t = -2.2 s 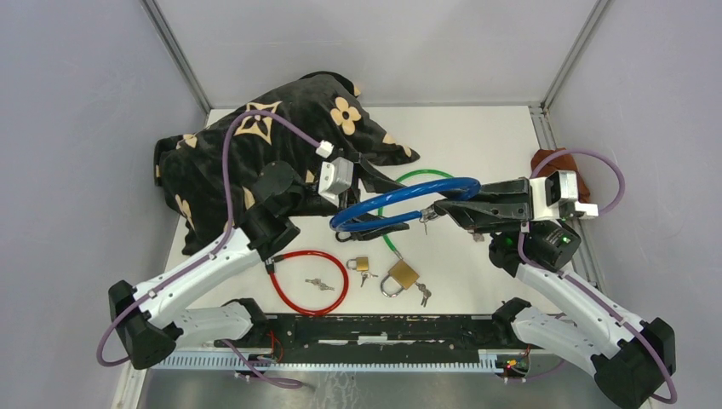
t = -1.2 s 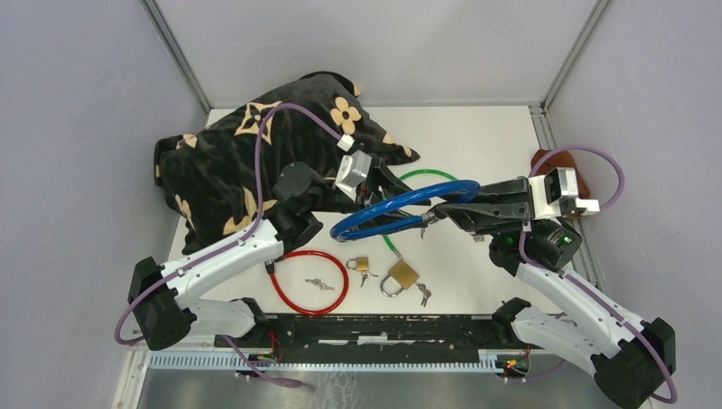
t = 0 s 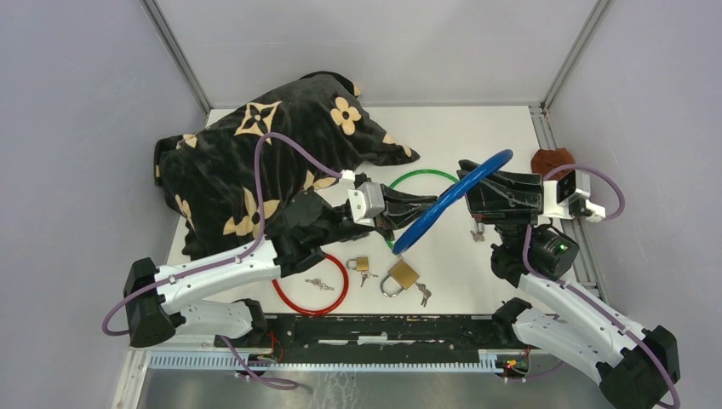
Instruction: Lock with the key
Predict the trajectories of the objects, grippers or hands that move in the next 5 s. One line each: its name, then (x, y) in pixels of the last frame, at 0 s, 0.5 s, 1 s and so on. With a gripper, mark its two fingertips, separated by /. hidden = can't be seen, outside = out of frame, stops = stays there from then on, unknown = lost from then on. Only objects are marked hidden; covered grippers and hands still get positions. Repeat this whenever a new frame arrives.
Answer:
blue cable lock: (453, 201) (452, 183) (415, 173) (416, 197) (417, 221) (421, 227) (415, 163) (407, 124) (391, 140) (378, 176) (370, 218)
silver keys of blue lock: hidden hidden (428, 206) (427, 209) (426, 212) (425, 210) (424, 200) (422, 193) (423, 194) (424, 209) (425, 231)
robot's left gripper: (438, 199)/(438, 199) (433, 188)/(433, 188) (408, 175)/(413, 208) (423, 197)/(416, 225) (427, 197)/(423, 214) (423, 208)/(423, 208) (425, 188)/(425, 188) (419, 193)/(419, 193) (393, 226)/(395, 238) (371, 218)/(375, 241) (382, 185)/(392, 214)
robot's right gripper: (462, 165)/(463, 161) (461, 152)/(461, 149) (447, 172)/(448, 168) (441, 191)/(441, 186) (435, 192)/(435, 187) (438, 187)/(438, 182) (445, 146)/(446, 143) (434, 142)/(436, 139) (428, 153)/(429, 149) (403, 169)/(403, 166) (389, 216)/(389, 214)

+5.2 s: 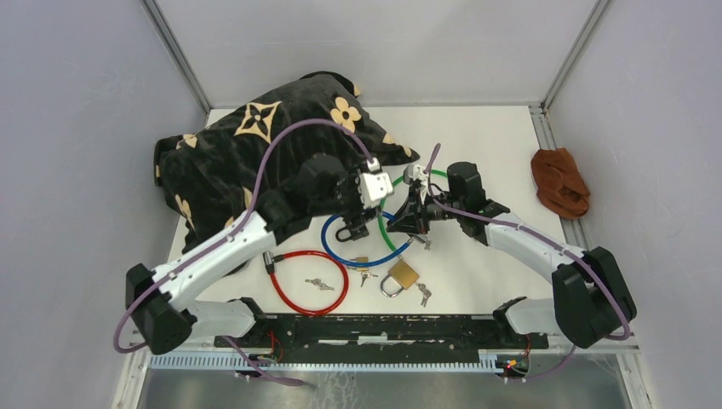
blue cable lock: (367, 238) (360, 241) (356, 243) (352, 246) (347, 245) (342, 246) (339, 246) (338, 247) (336, 251) stops
silver keys of blue lock: (425, 242) (416, 234) (412, 231) (410, 226) (403, 219) (395, 213) (392, 211) (390, 211) (388, 213) stops
robot's left gripper: (372, 189)/(380, 214) (373, 206)/(377, 229) (372, 225)/(372, 228) (363, 223)/(364, 226) (353, 225)/(354, 228) (345, 225)/(346, 228) (342, 226)/(343, 229) (342, 227)/(343, 230) (341, 225)/(347, 241) (352, 208)/(360, 235) (365, 225)/(366, 227)
robot's right gripper: (387, 227)/(387, 224) (376, 225)/(376, 222) (375, 230)/(375, 227) (377, 222)/(378, 201) (396, 231)/(405, 208) (384, 239)/(391, 218) (379, 245)/(387, 229) (367, 237)/(372, 227) (365, 230)/(365, 230) stops

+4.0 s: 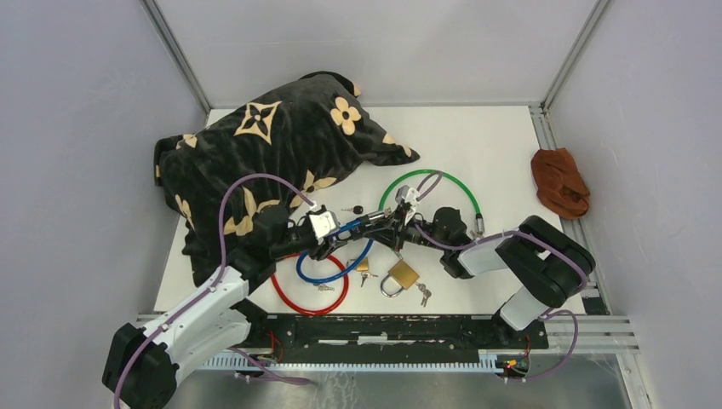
silver keys of blue lock: (388, 214) (386, 214) (385, 215) (383, 216) (378, 218) (376, 221) (376, 223) (377, 227) stops
robot's left gripper: (341, 225)/(347, 242) (353, 208)/(360, 235) (365, 224)/(366, 227) (365, 225)/(366, 228) (359, 223)/(360, 227) (357, 224)/(358, 228) (358, 225)/(358, 229) (358, 226)/(358, 230) (359, 232)/(360, 236) stops
robot's right gripper: (365, 230)/(365, 229) (362, 231)/(362, 230) (359, 230)/(360, 229) (361, 230)/(361, 229) (372, 251)/(377, 232) (382, 215)/(386, 198) (375, 219)/(376, 214) (375, 220)/(375, 220) (375, 224)/(375, 224) (374, 223)/(374, 223) (390, 240)/(392, 221)

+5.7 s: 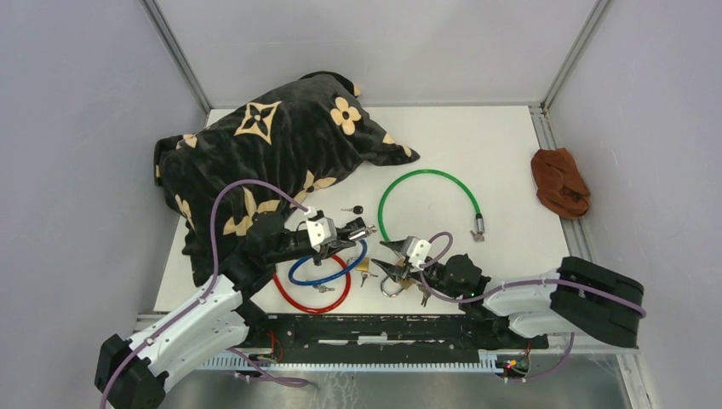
blue cable lock: (328, 256) (328, 258) (328, 258) (328, 258) (328, 259) (329, 258) (331, 252) (330, 251) (329, 244) stops
robot's left gripper: (353, 236)/(355, 240) (353, 238)/(354, 242) (353, 237)/(355, 241) (353, 235)/(354, 239) (352, 234)/(353, 238) (351, 232)/(353, 236) (350, 225)/(352, 229) (349, 226)/(351, 230) (348, 223)/(350, 227) (350, 222)/(350, 227) (349, 232)/(349, 236)
robot's right gripper: (371, 257)/(379, 242) (354, 246)/(362, 231) (357, 249)/(364, 235) (359, 243)/(359, 242) (359, 243)/(359, 242) (359, 242)/(359, 242) (359, 235)/(359, 235) (359, 236)/(359, 235) (372, 262)/(379, 241) (381, 238)/(385, 210) (371, 234)/(370, 217)

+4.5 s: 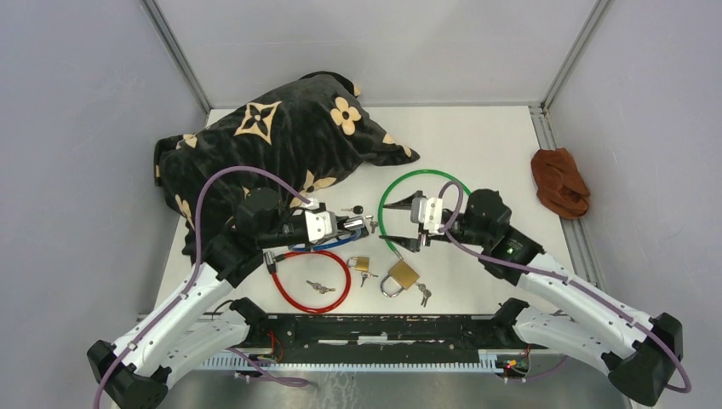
blue cable lock: (328, 236) (327, 239) (325, 242) (322, 238) (340, 228) (408, 223) (435, 235) (443, 247) stops
silver keys of blue lock: (372, 224) (372, 227) (371, 230) (394, 221) (411, 212) hidden hidden (451, 228) (444, 257) stops
robot's left gripper: (349, 223)/(350, 228) (349, 232)/(350, 237) (351, 234)/(351, 239) (349, 231)/(349, 236) (350, 211)/(351, 216) (436, 227)/(435, 231) (472, 254)/(467, 262) (472, 258)/(456, 288) (406, 241)/(411, 276) (346, 209)/(370, 230) (333, 210)/(357, 224)
robot's right gripper: (379, 235)/(383, 207) (371, 235)/(370, 219) (369, 232)/(368, 227) (392, 219)/(392, 219) (426, 199)/(426, 199) (495, 177)/(495, 177) (488, 183)/(488, 183) (452, 226)/(452, 226) (443, 257)/(455, 252) (458, 198)/(477, 190) (467, 201)/(471, 200)

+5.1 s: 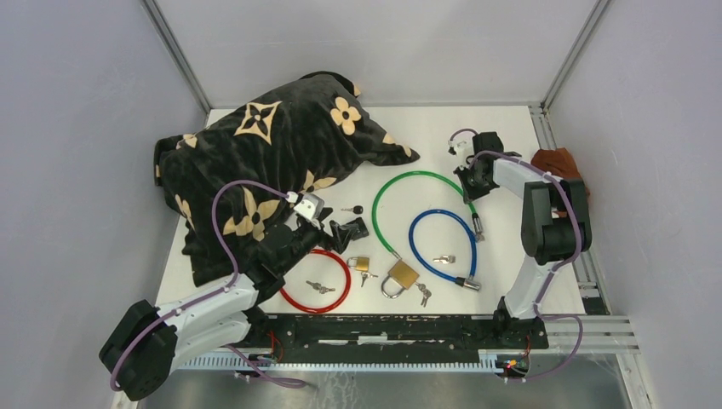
green cable lock: (424, 211) (429, 196) (424, 207) (416, 209) (399, 217) (394, 220) (395, 216) (400, 200) (396, 185) (383, 179) (371, 165)
silver keys of green lock: (479, 236) (490, 216) (481, 220) (468, 220) (445, 224) (433, 220) (439, 216) (437, 214) (431, 203) (417, 200) (397, 198)
robot's left gripper: (333, 209)/(357, 223) (345, 199)/(368, 215) (371, 178)/(390, 194) (385, 192)/(386, 194) (374, 198)/(375, 200) (373, 202)/(374, 204) (374, 200)/(375, 202) (368, 207)/(373, 218) (364, 211)/(369, 221) (364, 205)/(365, 208) (365, 182)/(366, 185)
robot's right gripper: (470, 199)/(470, 199) (473, 170)/(473, 170) (463, 174)/(463, 174) (449, 180)/(458, 168) (439, 191)/(448, 176) (434, 202)/(441, 192) (429, 194)/(433, 188) (432, 184)/(433, 182) (431, 168)/(432, 165) (418, 165)/(419, 162) (401, 159)/(402, 156)

